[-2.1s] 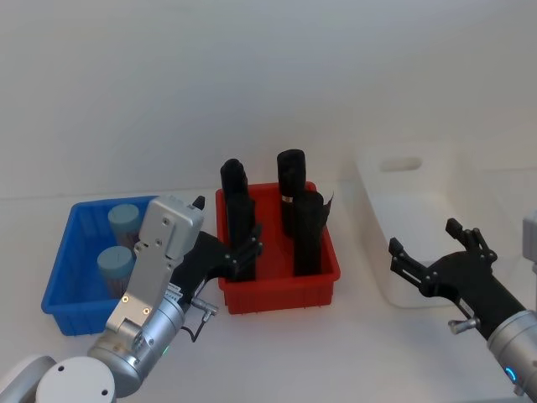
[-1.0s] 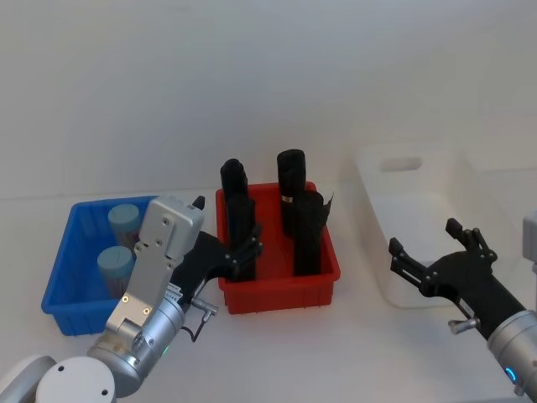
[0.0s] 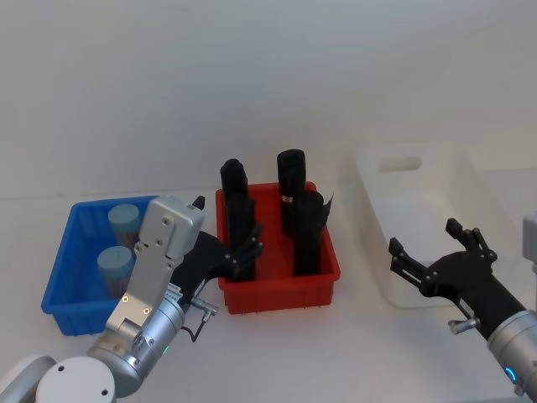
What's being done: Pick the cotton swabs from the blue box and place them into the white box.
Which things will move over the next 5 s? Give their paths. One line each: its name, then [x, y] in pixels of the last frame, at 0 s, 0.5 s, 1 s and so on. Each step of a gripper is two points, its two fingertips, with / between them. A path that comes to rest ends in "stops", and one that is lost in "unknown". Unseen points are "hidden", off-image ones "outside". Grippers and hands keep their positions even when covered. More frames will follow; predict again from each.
cotton swab jar with blue lid: [117, 273] [117, 273] [117, 273] hidden [117, 273] [117, 273] [118, 273] [121, 267] [130, 245] [153, 212] [186, 194]
robot's left gripper: [201, 204]/[255, 229] [196, 203]/[249, 226] [163, 206]/[216, 223] [107, 221]/[159, 230] [80, 242]/[131, 247] [83, 253]/[132, 257] [89, 257]/[134, 260] [102, 254]/[133, 257] [108, 225]/[141, 231] [134, 185]/[167, 194] [166, 166]/[198, 178]

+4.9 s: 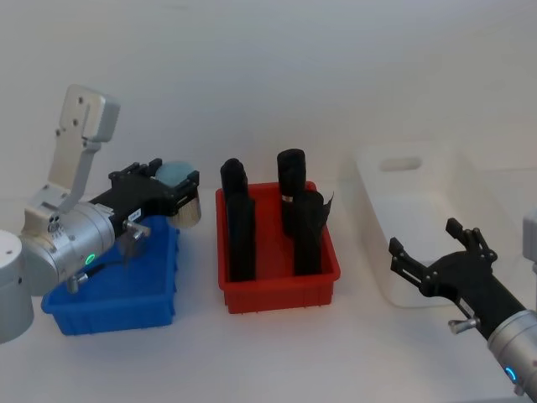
cotton swab jar with blue lid: [179, 195] [210, 189] [226, 188] [231, 188] [232, 188] [232, 188] [232, 188] [231, 188] [231, 187] [231, 183] [253, 179]
robot's left gripper: [160, 168]/[193, 179] [196, 159]/[227, 173] [210, 156]/[240, 172] [215, 155]/[245, 171] [217, 155]/[246, 171] [217, 155]/[246, 171] [217, 155]/[246, 171] [217, 155]/[246, 171] [215, 154]/[248, 172] [208, 151]/[254, 176] [209, 151]/[254, 176]
robot's right gripper: [393, 243]/[447, 224] [393, 243]/[447, 224] [390, 244]/[444, 224] [347, 249]/[399, 221] [291, 237]/[339, 205] [256, 229]/[302, 195] [226, 227]/[270, 193] [210, 217]/[250, 186] [207, 206]/[234, 186] [210, 201]/[238, 181] [232, 193]/[262, 176]

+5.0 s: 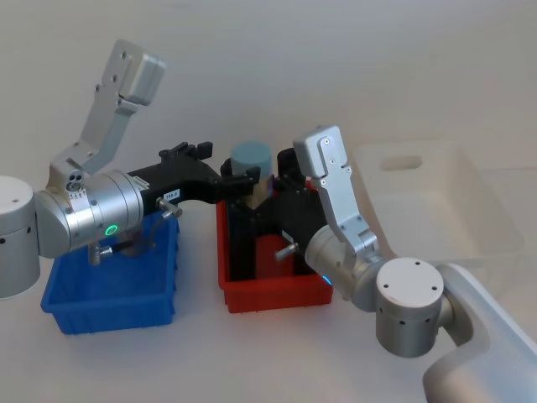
cotton swab jar with blue lid: [253, 179] [307, 170] [387, 169] [437, 173] [440, 186] [438, 199] [445, 219] [452, 239] stops
robot's left gripper: [209, 151]/[254, 176] [209, 152]/[254, 176] [208, 152]/[254, 176] [208, 151]/[254, 176] [208, 151]/[254, 176] [208, 151]/[254, 176] [208, 152]/[254, 176] [208, 151]/[254, 176] [209, 153]/[254, 177] [205, 168]/[253, 194] [203, 184]/[253, 211]
robot's right gripper: [232, 193]/[262, 176] [286, 181]/[319, 167] [364, 174]/[400, 164] [421, 185]/[456, 178] [416, 197]/[448, 190] [404, 206]/[442, 197] [401, 201]/[449, 190] [413, 176]/[464, 165] [418, 171]/[471, 159] [410, 197]/[464, 183] [398, 229]/[453, 211]

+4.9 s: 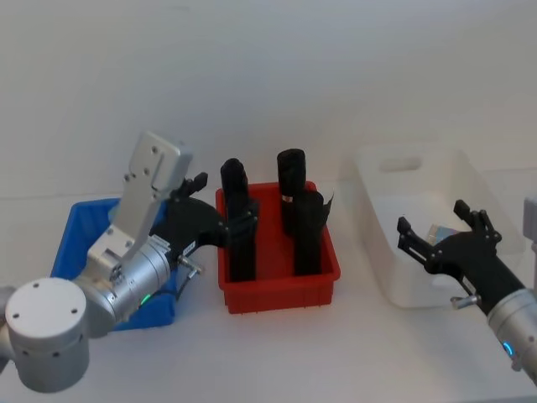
black garbage bag roll: [308, 234] [308, 234] [308, 234] [308, 234] [308, 234] [308, 234] [308, 234] [308, 234] [307, 234] [307, 233] [309, 218]
robot's left gripper: [203, 182]/[253, 209] [201, 199]/[255, 225] [201, 204]/[255, 230] stops
robot's right gripper: [401, 224]/[455, 207] [393, 244]/[447, 224] [393, 244]/[447, 224] [393, 243]/[447, 224] [393, 243]/[447, 224] [375, 246]/[427, 224] [339, 240]/[384, 214] [310, 231]/[351, 203] [293, 224]/[331, 197] [283, 218]/[311, 197] [285, 202]/[305, 187]

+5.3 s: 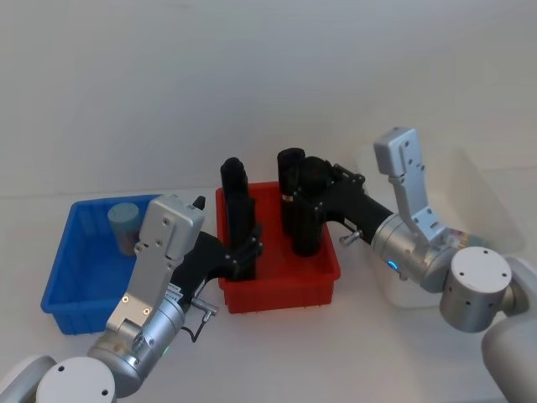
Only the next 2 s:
black garbage bag roll: [310, 207] [348, 173] [405, 155] [443, 196] [455, 256]
robot's right gripper: [291, 180]/[312, 166] [325, 142]/[351, 128] [397, 120]/[426, 108] [421, 127]/[459, 113] [413, 139]/[466, 119]

